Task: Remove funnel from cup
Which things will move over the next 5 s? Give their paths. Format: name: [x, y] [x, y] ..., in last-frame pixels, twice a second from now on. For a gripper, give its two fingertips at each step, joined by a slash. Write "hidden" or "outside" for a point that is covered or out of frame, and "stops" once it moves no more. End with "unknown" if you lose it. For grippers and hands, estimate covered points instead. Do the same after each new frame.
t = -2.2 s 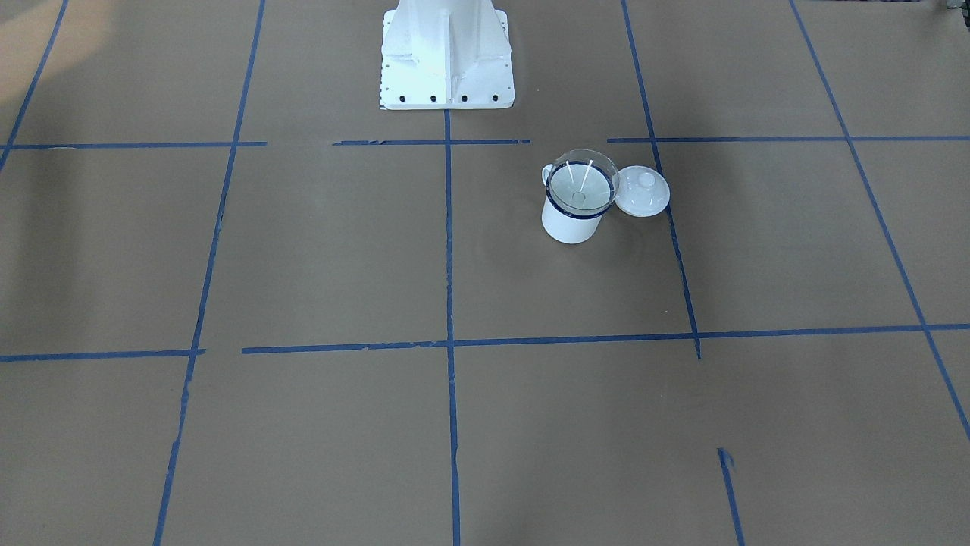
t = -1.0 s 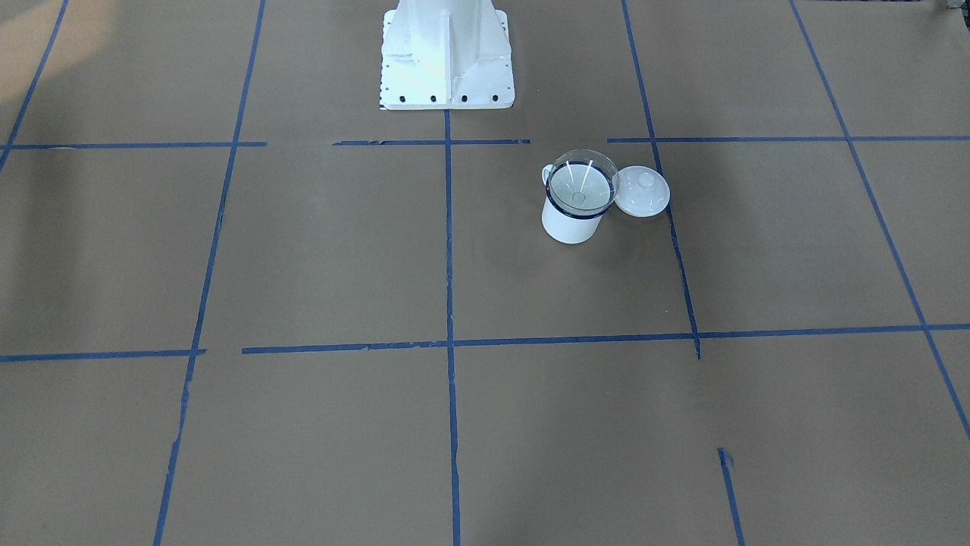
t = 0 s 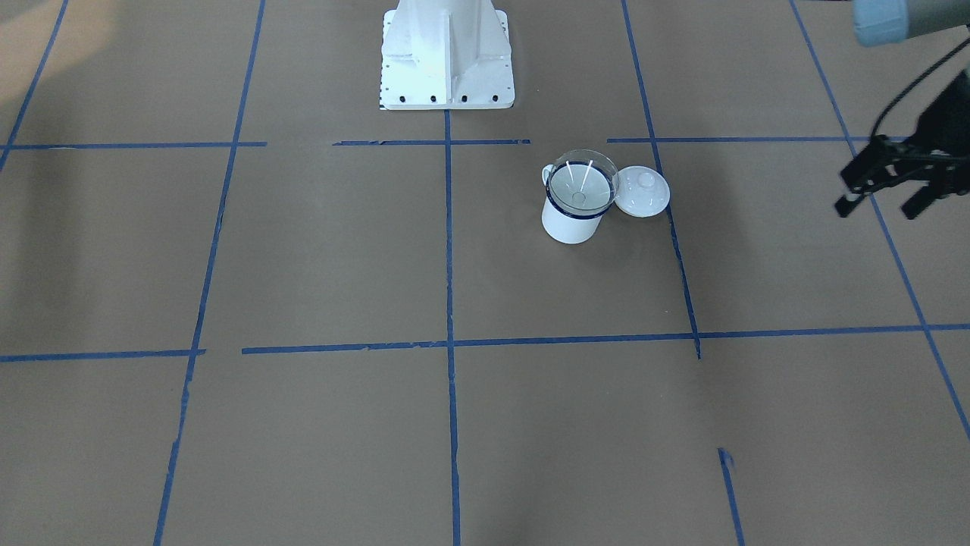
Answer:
clear plastic funnel: [580, 185] [580, 185] [580, 185] [580, 185] [580, 185] [586, 189] [632, 225] [673, 265] [657, 340] [641, 415] [635, 430]
robot's left gripper: [902, 215]/[839, 213] [700, 193]/[643, 199] [598, 191]/[545, 203] [573, 191]/[527, 204] [561, 188]/[534, 196] [554, 176]/[551, 177] [601, 178]/[599, 179] [658, 285]/[657, 287] [677, 422]/[677, 423] [640, 442]/[640, 443] [635, 436]/[630, 447]

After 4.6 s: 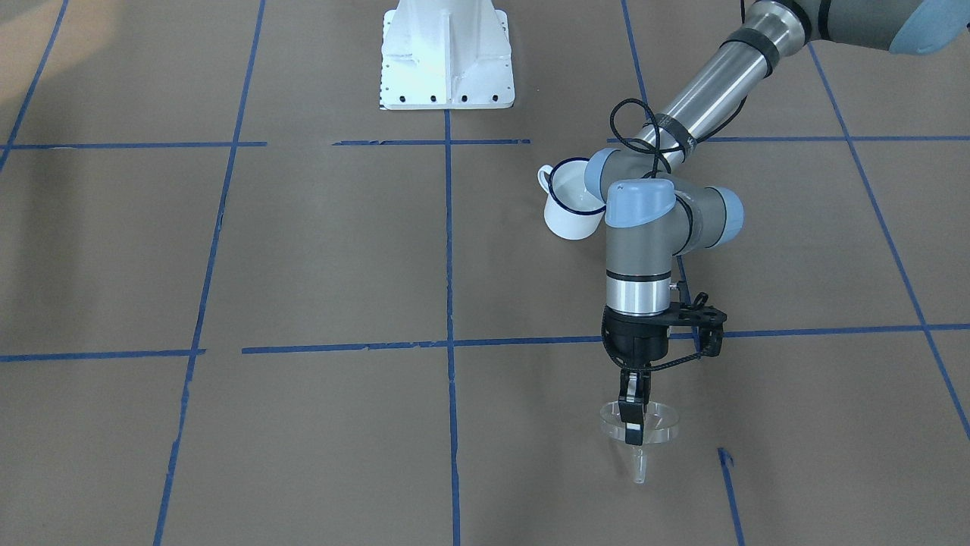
white round lid: hidden hidden hidden [641, 191] [641, 191] [641, 191] [641, 191] [641, 191] [641, 191] [648, 177] [655, 163]
robot's left gripper: [637, 441]/[636, 443] [636, 429]/[625, 447] [671, 343]/[632, 367] [758, 213]/[701, 221] [749, 176]/[695, 179] [699, 180]/[650, 180] [678, 185]/[633, 183] [664, 182]/[628, 180] [658, 181]/[630, 180] [653, 181]/[633, 180] [656, 171]/[638, 170]

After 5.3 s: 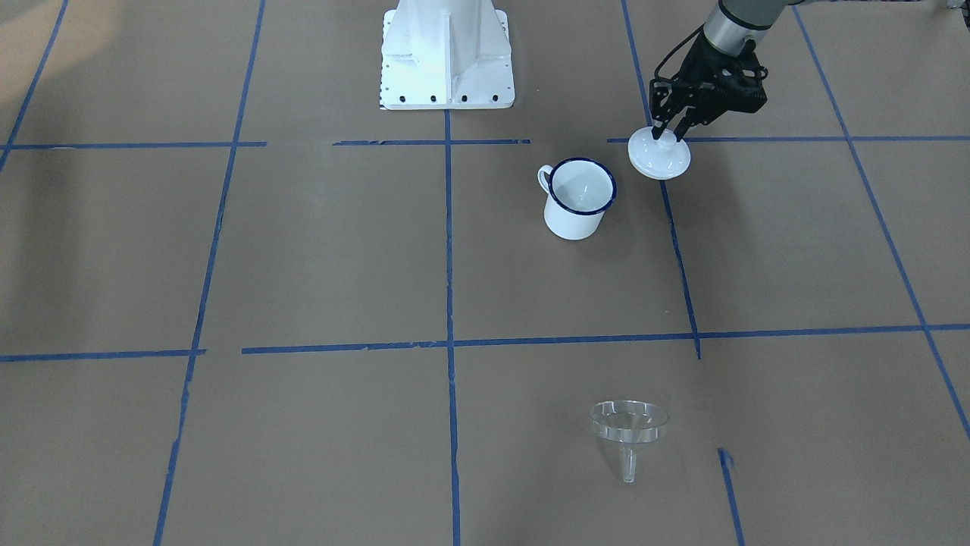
white round lid: [659, 153] [618, 157] [588, 161] [587, 169] [586, 177] stops
robot's left gripper: [672, 143]/[654, 141] [638, 136]/[618, 135] [600, 151]/[580, 150] [602, 167]/[581, 166] stops

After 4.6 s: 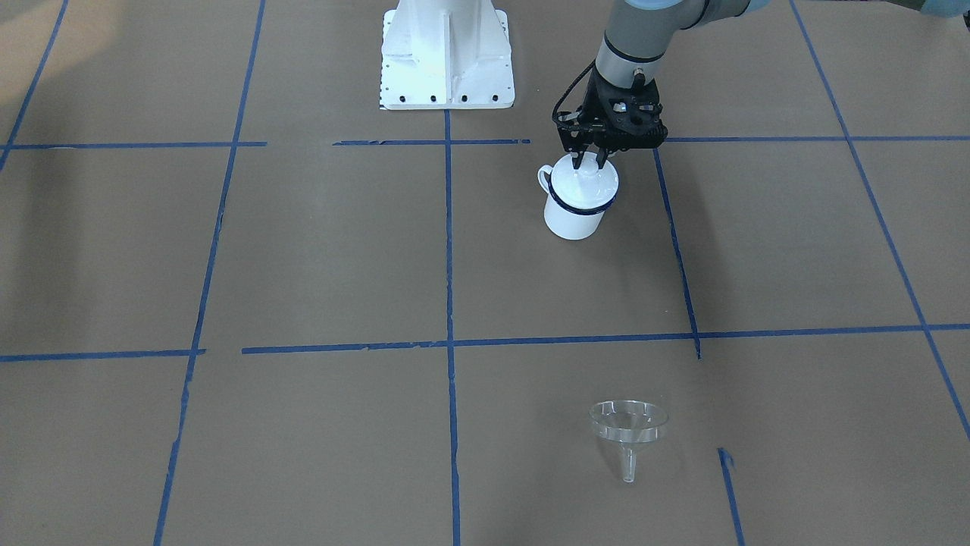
robot's left gripper: [597, 168]/[577, 168] [596, 167]/[576, 167] [597, 169]/[577, 169] [599, 168]/[573, 168] [625, 167]/[571, 165] [780, 193]/[717, 186] [966, 172]/[901, 168] outside outside outside outside

